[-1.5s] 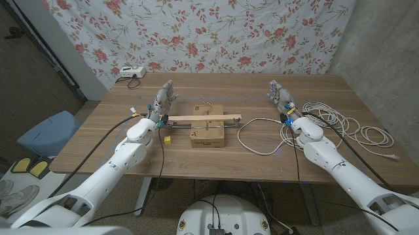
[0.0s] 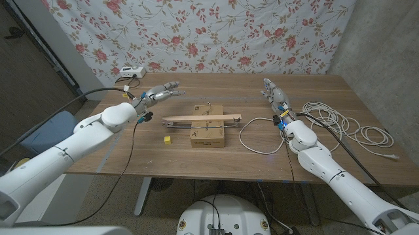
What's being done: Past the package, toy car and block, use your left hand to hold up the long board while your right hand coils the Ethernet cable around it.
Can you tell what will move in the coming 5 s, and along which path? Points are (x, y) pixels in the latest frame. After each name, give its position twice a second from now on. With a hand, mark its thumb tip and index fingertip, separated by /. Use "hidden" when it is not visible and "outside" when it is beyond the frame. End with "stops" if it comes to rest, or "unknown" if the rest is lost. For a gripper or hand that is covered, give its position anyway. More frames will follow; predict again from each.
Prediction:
left robot hand: (184, 93)/(179, 83) (181, 99)/(180, 89) (178, 106)/(180, 94) (177, 111)/(181, 100) (176, 114)/(182, 105) (176, 117)/(182, 109) (178, 120)/(184, 112) (179, 123)/(185, 114) stops
right robot hand: (262, 92)/(265, 80) (263, 93)/(267, 81) (263, 95)/(268, 82) (264, 95)/(270, 82) (265, 95)/(271, 83) (267, 95)/(273, 84) (269, 96)/(275, 84) stops

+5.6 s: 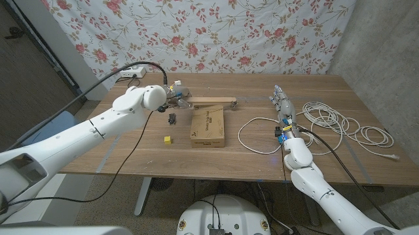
long wooden hanger board: (204, 101) (207, 91) (210, 87) (213, 82) (215, 78) (214, 75) (209, 74) (206, 76) (209, 75) (213, 76) (209, 77)
left robot hand: (192, 107)/(190, 97) (191, 97)/(194, 87) (191, 93)/(195, 81) (191, 89)/(196, 75) (191, 85)/(197, 69) (189, 84)/(192, 68) (185, 84)/(187, 68) (182, 84)/(185, 69) (185, 82)/(188, 67) (188, 82)/(191, 67) (184, 83)/(187, 68)
right robot hand: (270, 97)/(276, 86) (270, 99)/(274, 86) (270, 101)/(275, 91) (270, 104)/(275, 96) (269, 107)/(276, 101) (270, 112)/(278, 104) (270, 114)/(278, 103) (267, 116)/(274, 103) (268, 120)/(275, 110) (272, 123)/(276, 117) (275, 121)/(278, 117)

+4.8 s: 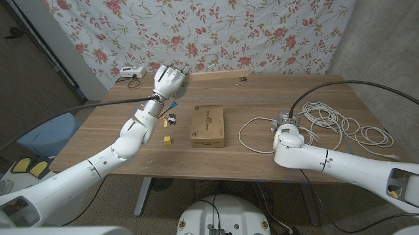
long wooden hanger board: (211, 76) (205, 77) (204, 76) (207, 77) (211, 78) (216, 79) (219, 80) (222, 81) stops
white Ethernet cable: (322, 127) (323, 127) (324, 127) (324, 127) (324, 126) (324, 124) (323, 122) (321, 121) (320, 119) stops
left robot hand: (187, 83)/(189, 67) (181, 84)/(184, 69) (181, 84)/(183, 69) (185, 84)/(188, 69) (190, 85)/(192, 71) (195, 87)/(197, 72) (198, 89)/(200, 74) (200, 92)/(202, 76) (201, 94)/(203, 78) stops
right robot hand: (274, 123)/(278, 118) (276, 119)/(279, 116) (277, 119)/(280, 116) (277, 112)/(280, 108) (280, 100)/(280, 95) (278, 84)/(277, 79) (269, 66)/(267, 61) (257, 47)/(254, 43) (249, 33)/(245, 28) (243, 22)/(240, 16) (241, 20)/(237, 15)

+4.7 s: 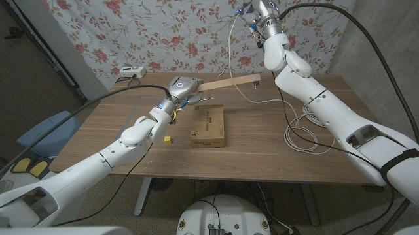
long wooden hanger board: (223, 84) (223, 81) (221, 78) (217, 71) (213, 60) (212, 55) (216, 54) (221, 54) (225, 56) (228, 57) (231, 58)
left robot hand: (200, 97)/(202, 82) (201, 96)/(201, 81) (200, 94)/(199, 79) (198, 88)/(194, 75) (196, 80)/(190, 69) (197, 75)/(190, 65) (201, 73)/(195, 62) (205, 72)/(200, 61) (209, 71)/(204, 60) (212, 70)/(209, 59) (214, 71)/(212, 59)
right robot hand: (241, 17)/(238, 12) (241, 22)/(237, 18) (246, 35)/(242, 30) (257, 56)/(253, 52) (263, 71)/(260, 67) (263, 82)/(260, 78) (266, 95)/(263, 91) (272, 101)/(269, 97) (278, 103)/(275, 98) (285, 104)/(281, 99) (288, 97)/(284, 92)

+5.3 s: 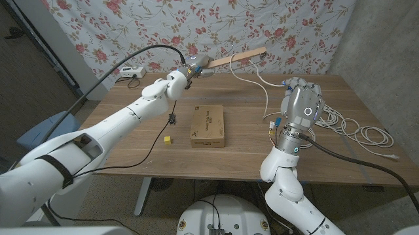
long wooden hanger board: (232, 59) (233, 61) (238, 65) (241, 68) (242, 70) (243, 71) (240, 71) (235, 71) (233, 66) (229, 59) (227, 52)
left robot hand: (214, 72)/(213, 59) (215, 72)/(214, 60) (219, 75)/(219, 62) (221, 76)/(222, 64) (222, 77)/(222, 65) (223, 78)/(222, 66) (221, 80)/(218, 67) (216, 82)/(213, 69) (215, 79)/(207, 66) (212, 74)/(203, 62) (210, 70)/(201, 59)
right robot hand: (287, 87)/(283, 82) (289, 78)/(286, 72) (280, 57)/(276, 51) (254, 28)/(250, 22) (234, 6)/(229, 1) outside outside (252, 6)/(248, 4) (271, 26)/(267, 22) (280, 51)/(276, 47) (279, 71)/(275, 68)

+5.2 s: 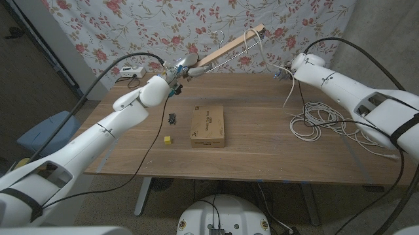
long wooden hanger board: (227, 50) (232, 51) (236, 55) (236, 55) (236, 54) (237, 54) (238, 54) (240, 54) (242, 54) (245, 59) (247, 63)
white Ethernet cable: (319, 113) (320, 113) (321, 113) (321, 113) (321, 112) (322, 112) (321, 111) (318, 109) (314, 108) (309, 105) (307, 104)
left robot hand: (209, 68)/(200, 57) (213, 68)/(206, 56) (218, 70)/(213, 57) (218, 70)/(213, 57) (217, 70)/(213, 57) (218, 70)/(214, 57) (219, 69)/(215, 57) (221, 69)/(217, 56) (223, 68)/(221, 55) (226, 70)/(225, 57) (227, 72)/(226, 59)
right robot hand: (278, 80)/(274, 76) (279, 96)/(275, 91) (288, 102)/(284, 98) (302, 100)/(299, 96) (318, 101)/(316, 97) (328, 98)/(328, 92) (320, 82)/(319, 75) (293, 56)/(290, 50) (259, 32)/(255, 26) (240, 18)/(235, 13) (236, 6)/(230, 1)

